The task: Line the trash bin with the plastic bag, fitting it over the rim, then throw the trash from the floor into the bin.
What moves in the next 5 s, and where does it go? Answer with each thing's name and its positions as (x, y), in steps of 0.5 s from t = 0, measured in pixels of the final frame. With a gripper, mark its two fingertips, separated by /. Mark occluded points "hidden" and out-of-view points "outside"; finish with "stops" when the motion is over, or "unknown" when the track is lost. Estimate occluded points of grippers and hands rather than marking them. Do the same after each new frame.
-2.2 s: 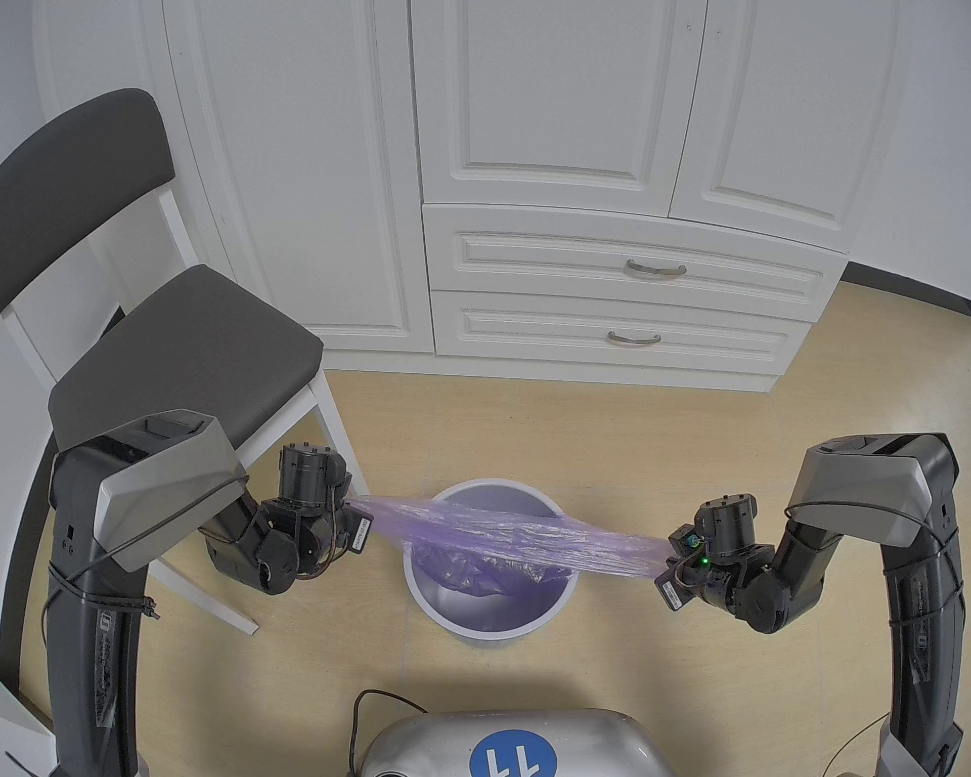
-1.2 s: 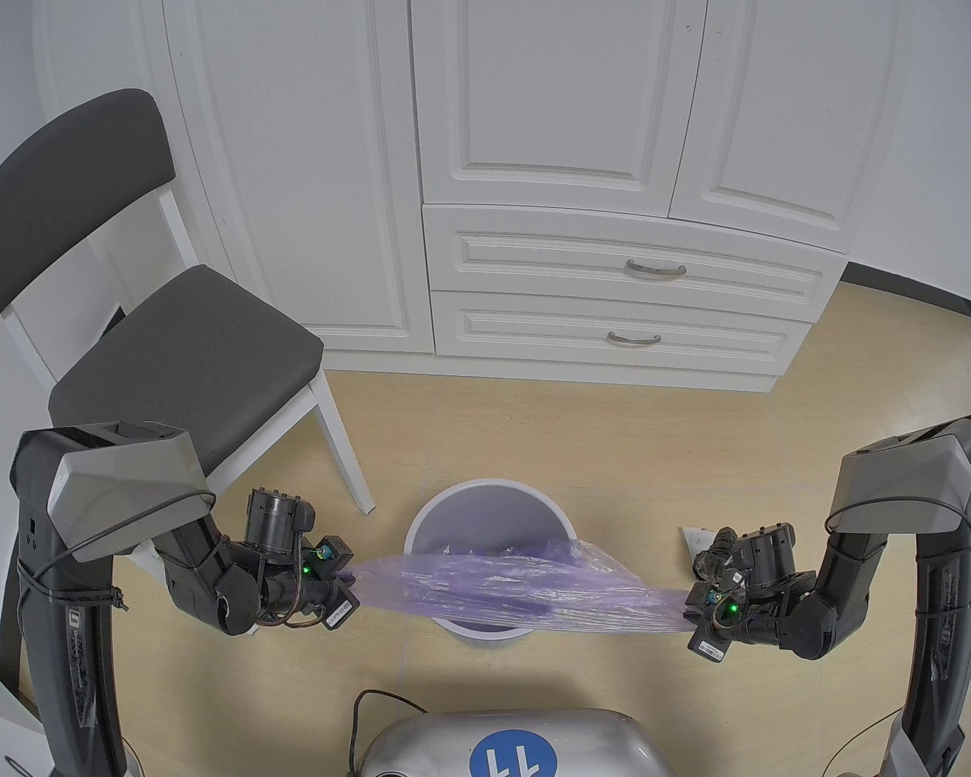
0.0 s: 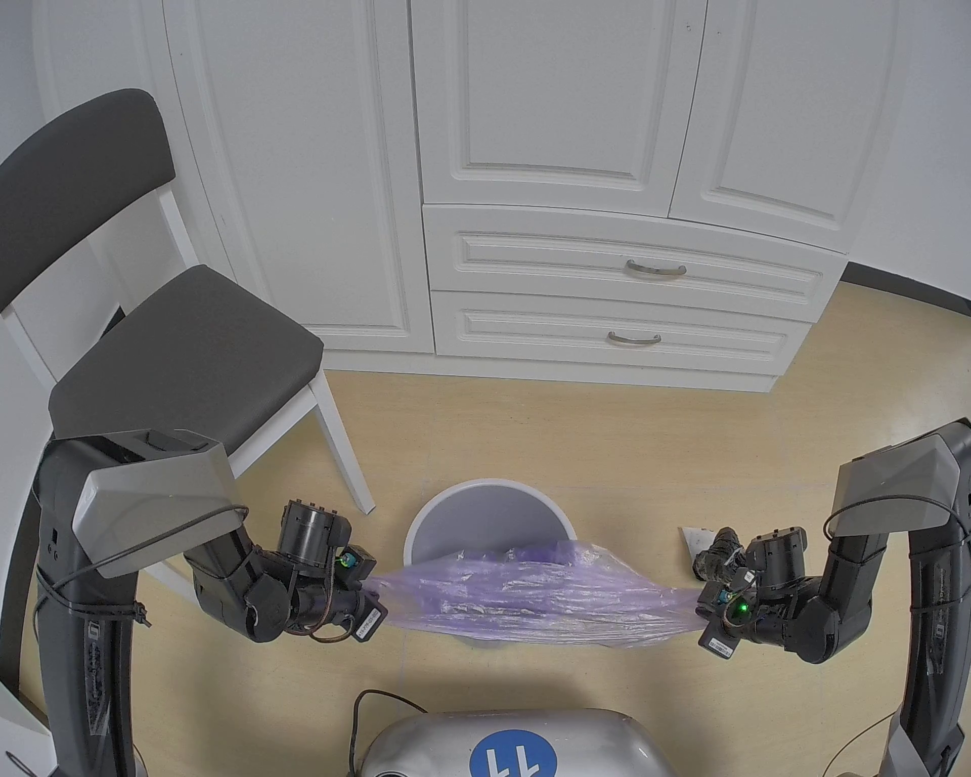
purple plastic bag: (531, 596) (534, 606) (535, 605) (535, 602) (536, 606) (536, 606) (539, 597) (546, 586) (552, 578) (542, 582) (530, 590)
robot's left gripper: (372, 592)/(375, 595) (360, 608)/(363, 611) (361, 610)/(363, 613) (372, 607)/(375, 610) (373, 611)/(376, 613) (374, 605)/(377, 607) (373, 605)/(375, 607) (368, 607)/(370, 609) (365, 606)/(367, 609) (362, 604)/(365, 606) (396, 590)/(399, 593)
robot's right gripper: (701, 610)/(703, 607) (706, 635)/(708, 631) (706, 633)/(708, 630) (700, 614)/(701, 611) (691, 625)/(701, 605) (667, 632)/(694, 567) (680, 598)/(708, 530) (703, 572)/(732, 504) (721, 555)/(747, 488) (720, 548)/(746, 483) (669, 542)/(712, 484)

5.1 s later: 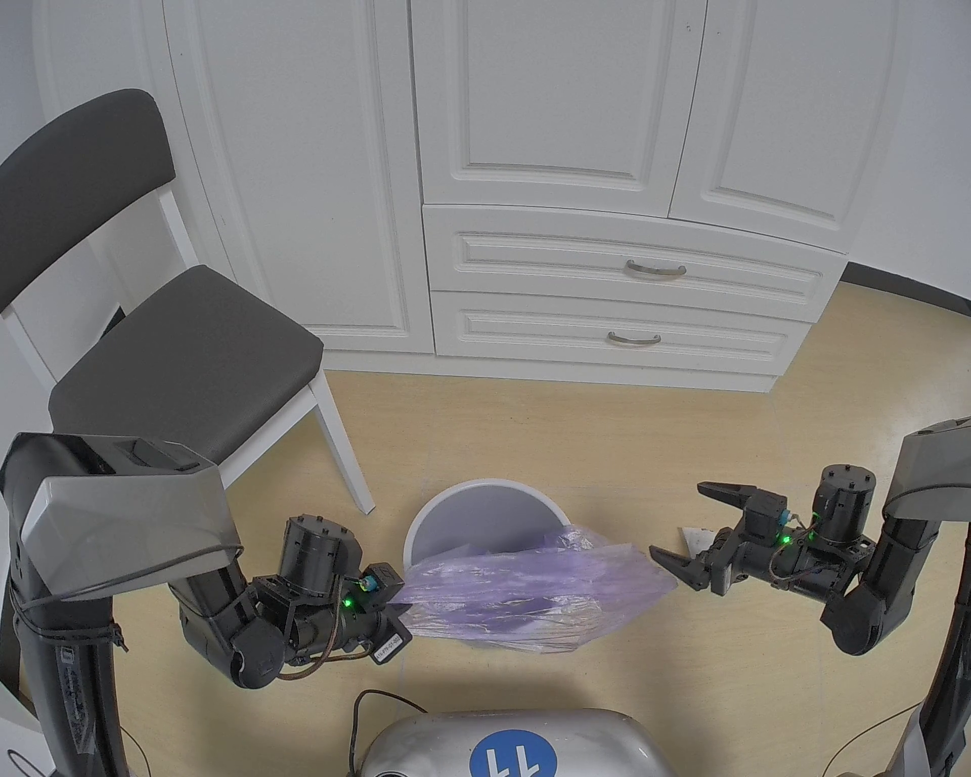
purple plastic bag: (528, 592) (525, 595) (520, 596) (515, 596) (514, 594) (513, 593) (511, 593) (510, 581) (510, 562) (509, 546) (504, 534)
robot's left gripper: (403, 597)/(406, 601) (397, 606)/(400, 610) (373, 601)/(375, 604) (358, 575)/(393, 610) (348, 565)/(398, 614) (346, 562)/(396, 611) (346, 561)/(396, 610) (346, 562)/(396, 611) (352, 556)/(402, 609) (381, 536)/(433, 600) (377, 502)/(436, 565)
robot's right gripper: (655, 549)/(701, 490) (630, 590)/(673, 524) (605, 620)/(649, 553) (555, 631)/(608, 569) (511, 628)/(570, 574) (509, 618)/(569, 569) (520, 604)/(579, 559) (544, 557)/(547, 555) (507, 488)/(511, 486) (489, 457)/(493, 455) (466, 427)/(470, 426)

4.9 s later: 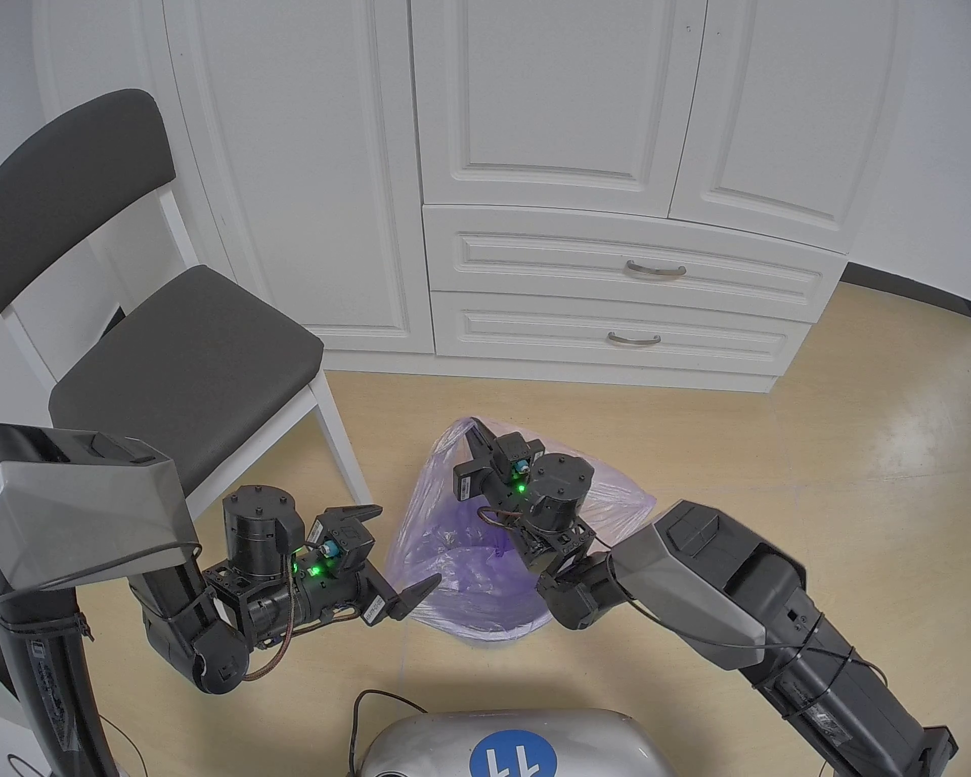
purple plastic bag: (504, 533) (503, 539) (498, 535) (493, 539) (492, 539) (492, 540) (491, 543) (490, 549) stops
robot's left gripper: (378, 510)/(435, 574) (376, 500)/(437, 561) (373, 496)/(437, 551) (350, 483)/(415, 529) (341, 474)/(407, 512) (331, 461)/(398, 486) (325, 464)/(389, 487) (329, 484)/(390, 508) (317, 501)/(377, 527) (318, 494)/(380, 518) (320, 502)/(382, 529)
robot's right gripper: (469, 423)/(473, 422) (441, 443)/(487, 430) (440, 460)/(508, 435) (517, 522)/(579, 477) (549, 499)/(608, 460) (563, 483)/(620, 456) (559, 468)/(616, 452) (558, 479)/(613, 465) (566, 478)/(621, 466) (577, 490)/(632, 472) (586, 487)/(642, 466)

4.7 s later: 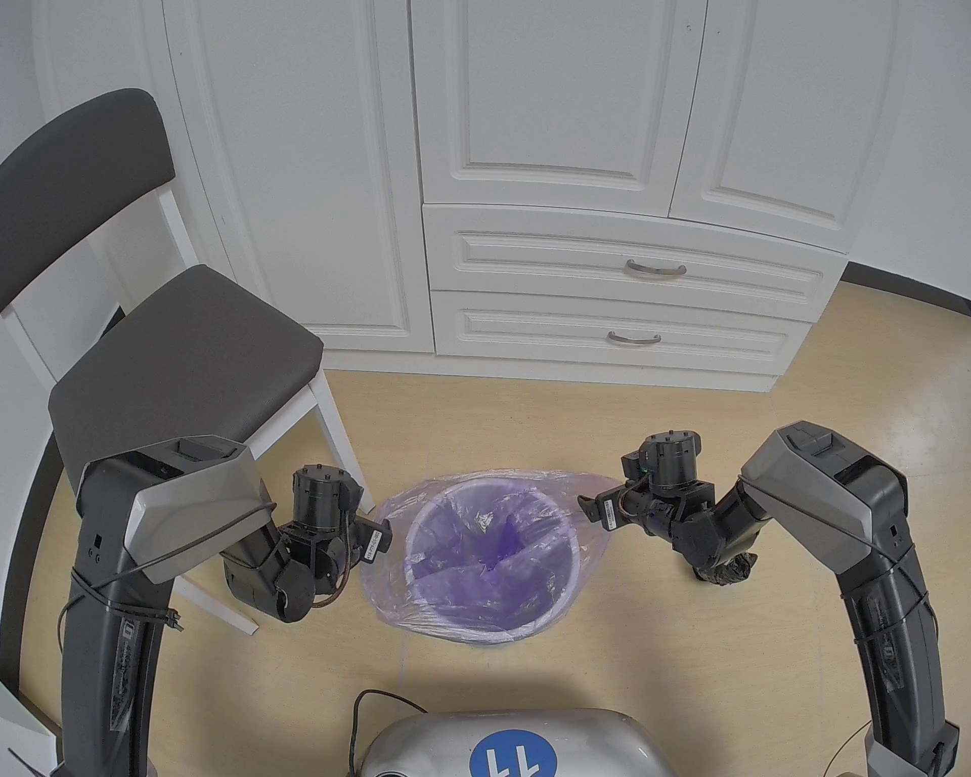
robot's left gripper: (320, 495)/(382, 521) (319, 502)/(381, 530) (315, 508)/(375, 535) (311, 534)/(368, 566) (310, 525)/(367, 559) (310, 520)/(368, 554) (305, 488)/(367, 520) (303, 473)/(367, 506) (307, 473)/(371, 506) stops
robot's right gripper: (583, 498)/(638, 476) (587, 480)/(642, 460) (590, 493)/(643, 475) (600, 513)/(652, 491) (616, 492)/(668, 462) (633, 551)/(673, 501) (601, 579)/(639, 527) (579, 511)/(631, 479) (549, 459)/(607, 445) (537, 435)/(597, 429) (560, 469)/(570, 468)

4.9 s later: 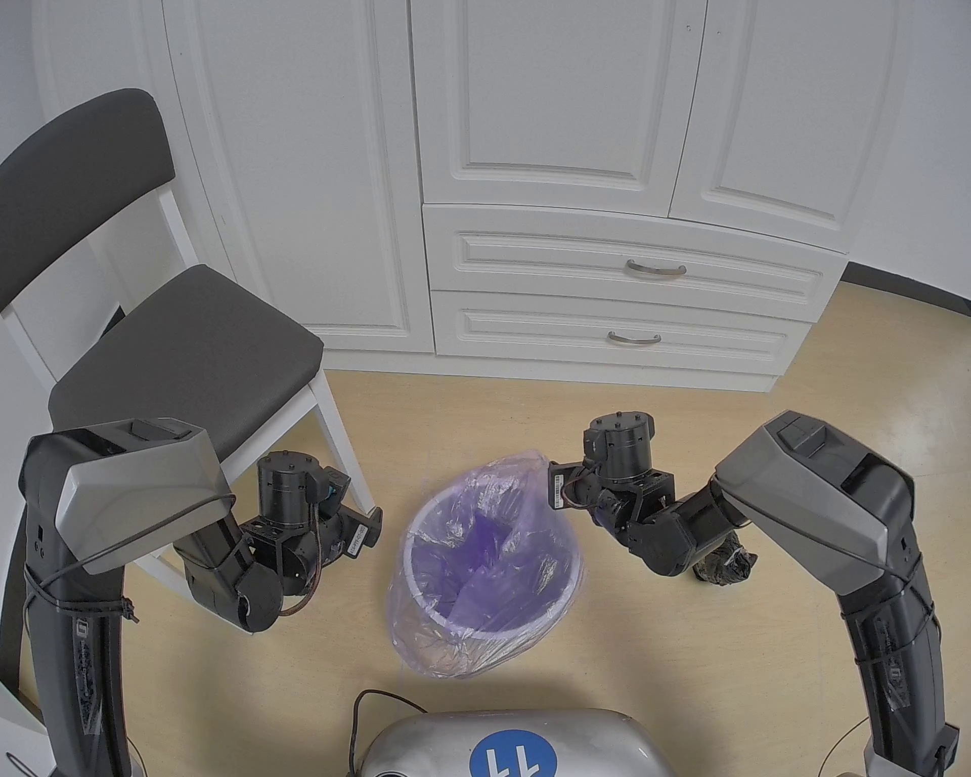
purple plastic bag: (484, 565) (484, 565) (484, 565) (484, 565) (484, 566) (484, 567) (487, 568) (489, 571) (487, 570) (485, 556) (485, 542)
round white trash bin: (492, 562) (492, 562) (492, 562) (492, 562) (492, 562) (492, 562) (492, 562) (492, 562) (487, 557) (481, 546) (477, 536)
robot's right gripper: (556, 464)/(586, 460) (509, 475)/(522, 474) (459, 541)/(534, 526) (503, 543)/(567, 503) (498, 538)/(550, 490) (542, 555)/(585, 500) (581, 547)/(623, 488) (602, 567)/(645, 509) (587, 572)/(628, 518) (573, 521)/(620, 476) (571, 447)/(627, 416)

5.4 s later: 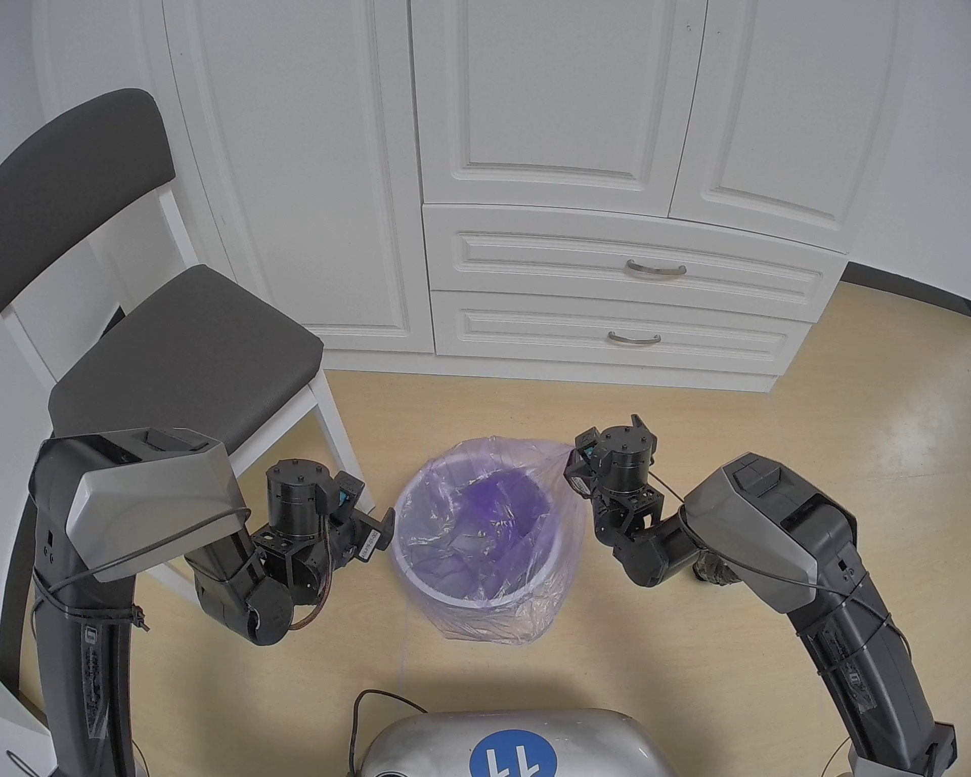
robot's left gripper: (322, 472)/(387, 509) (323, 475)/(388, 511) (323, 476)/(388, 513) (324, 475)/(389, 512) (322, 466)/(388, 501) (325, 461)/(391, 495) (375, 470)/(444, 494) (383, 488)/(449, 508) (344, 470)/(408, 482) (353, 472)/(419, 481) (366, 463)/(437, 474)
robot's right gripper: (579, 450)/(634, 419) (563, 479)/(620, 448) (573, 465)/(635, 434) (576, 469)/(637, 462) (556, 491)/(613, 492) (558, 520)/(615, 519) (564, 484)/(623, 486) (562, 470)/(623, 471) (561, 470)/(623, 470) (565, 473)/(626, 472) (575, 474)/(638, 454)

